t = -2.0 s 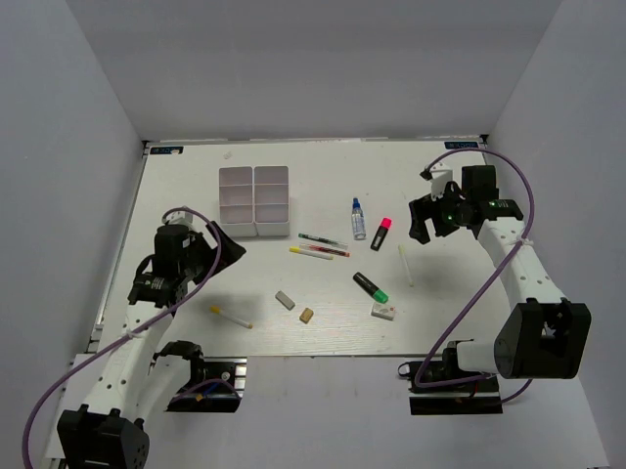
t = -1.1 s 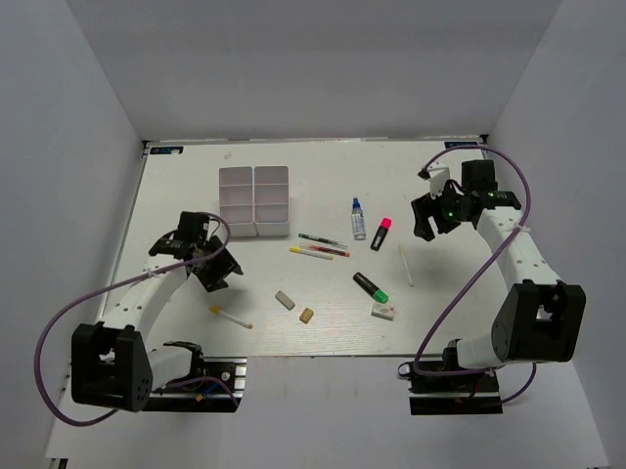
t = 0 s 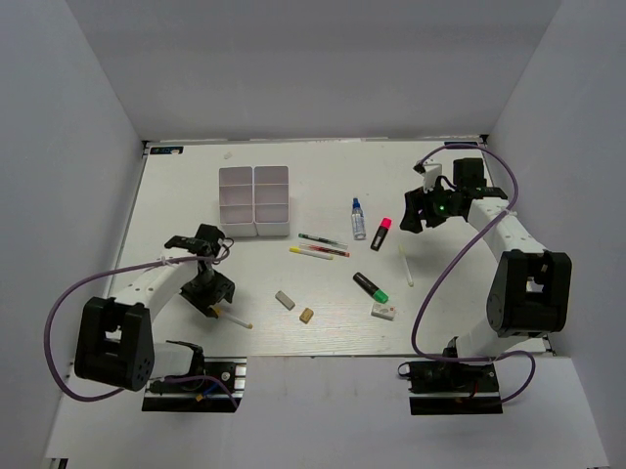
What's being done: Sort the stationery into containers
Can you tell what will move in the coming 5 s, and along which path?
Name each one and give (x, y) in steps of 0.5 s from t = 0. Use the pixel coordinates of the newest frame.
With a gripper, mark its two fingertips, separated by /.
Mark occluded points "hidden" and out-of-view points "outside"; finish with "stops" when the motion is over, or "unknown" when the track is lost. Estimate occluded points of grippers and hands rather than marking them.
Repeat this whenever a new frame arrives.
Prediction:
white marker with orange cap: (231, 317) (231, 315) (238, 285) (260, 185) hidden hidden hidden hidden (236, 185) stops
robot's left gripper: (216, 316)/(228, 302) (223, 315)/(228, 309) (235, 271)/(235, 271) (258, 178)/(258, 178) (243, 148)/(243, 148) (232, 158)/(232, 158) (217, 163)/(241, 156) (217, 191)/(240, 183) (223, 264)/(241, 252) stops
robot's right gripper: (401, 226)/(419, 217) (401, 226)/(419, 218) (399, 227)/(418, 217) (396, 222)/(400, 218) (391, 219)/(401, 207) (392, 216)/(397, 210) (382, 222)/(390, 209) (331, 240)/(332, 235) (302, 249)/(305, 242) (303, 257)/(308, 249) (305, 254)/(310, 246)

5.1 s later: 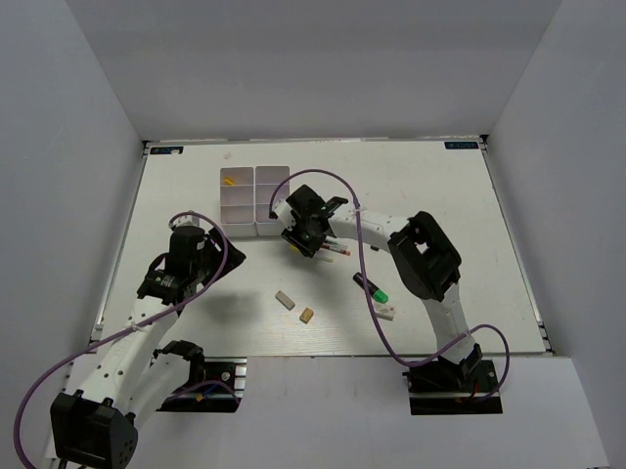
white marker with bright yellow cap: (311, 254) (311, 258) (308, 261) (256, 189) (240, 174) (234, 169) (236, 167) (236, 173) (236, 182) stops
robot's left gripper: (224, 267)/(243, 255) (225, 268)/(243, 255) (226, 269)/(244, 257) (225, 272)/(243, 260) (226, 274)/(243, 262) (228, 279)/(246, 267) (230, 282)/(248, 269) (232, 281)/(249, 269) (239, 273)/(255, 262) (271, 267)/(273, 267) (275, 271)/(289, 268)
robot's right gripper: (304, 255)/(310, 246) (304, 256)/(305, 255) (301, 265)/(302, 263) (248, 188)/(248, 186) (228, 164)/(228, 162) (226, 168)/(226, 166) (227, 160)/(228, 158) (230, 167)/(233, 159) (249, 162)/(255, 150) (349, 147)/(353, 144) (396, 237)/(410, 230)

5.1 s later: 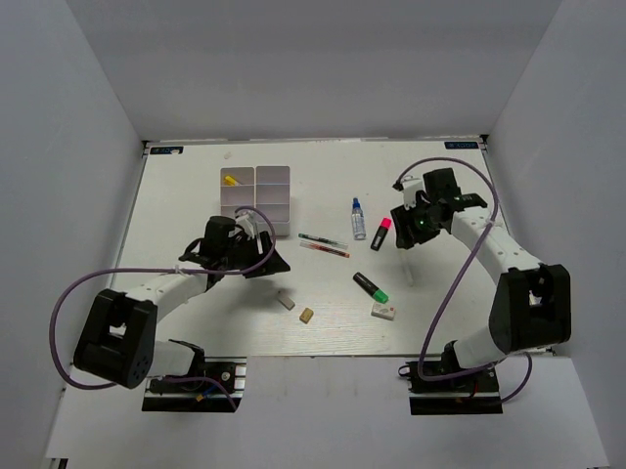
white marker with pale yellow cap: (406, 265) (408, 264) (413, 263) (379, 197) (308, 166) (252, 160) (244, 168) (239, 177) (238, 183) stops
robot's left gripper: (275, 270)/(289, 267) (269, 264)/(283, 262) (260, 264)/(276, 261) (253, 280)/(269, 274) (250, 287)/(266, 280) (248, 292)/(265, 284) (247, 296)/(264, 288) (249, 297)/(266, 289) (255, 290)/(272, 281) (277, 276)/(294, 271) (332, 216)/(352, 215)
robot's right gripper: (398, 245)/(412, 239) (401, 258)/(409, 255) (406, 254)/(408, 253) (369, 187)/(371, 186) (281, 147)/(282, 145) (233, 148)/(234, 145) (226, 161)/(226, 158) (229, 171)/(233, 159) (255, 140)/(259, 134) (347, 174)/(350, 172) (404, 192)/(411, 190)

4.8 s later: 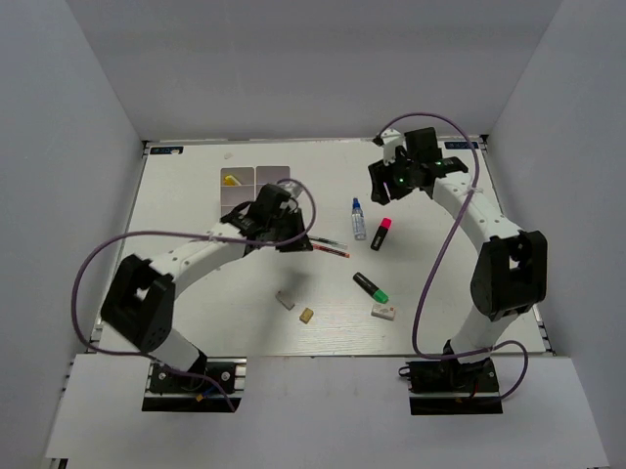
clear spray bottle with blue cap: (358, 219) (358, 219) (359, 219) (353, 208) (341, 191) (316, 160) (293, 151) (283, 149) (281, 154) stops
robot's left gripper: (310, 247)/(312, 247) (345, 205)/(366, 204) (347, 215)/(367, 215) (351, 221)/(361, 221) (341, 213)/(351, 214) (304, 162)/(314, 165) (283, 157)/(292, 161) (276, 147)/(285, 152) (277, 159)/(285, 163) stops
robot's right gripper: (373, 198)/(388, 190) (421, 208)/(422, 208) (422, 218)/(422, 218) (418, 221)/(418, 221) (412, 229)/(415, 229) (407, 233)/(411, 232) (406, 235)/(410, 234) stops

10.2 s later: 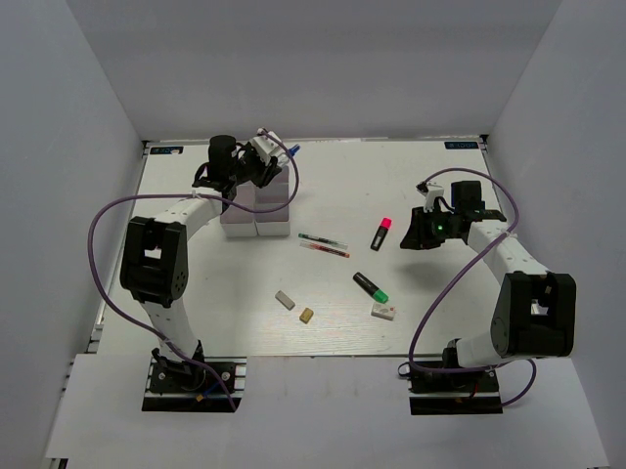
clear spray bottle with blue cap: (282, 161) (279, 165) (276, 169) (276, 164) (277, 160) (279, 161) (278, 174) (276, 217) (275, 292) (275, 297) (275, 297)
robot's left gripper: (274, 160)/(281, 168) (273, 160)/(280, 168) (270, 163)/(281, 175) (272, 166)/(278, 173) (273, 163)/(280, 171) (278, 154)/(284, 163) (276, 158)/(282, 167) (271, 150)/(287, 174) (261, 151)/(282, 169) (237, 172)/(261, 169) (221, 252)/(236, 238)
robot's right gripper: (401, 245)/(405, 244) (401, 245)/(405, 244) (401, 245)/(405, 244) (401, 247)/(405, 247) (401, 247)/(405, 247) (401, 248)/(405, 247) (401, 248)/(405, 247) (401, 248)/(405, 247) (400, 250)/(405, 249) (394, 245)/(406, 240) (314, 249)/(318, 235)

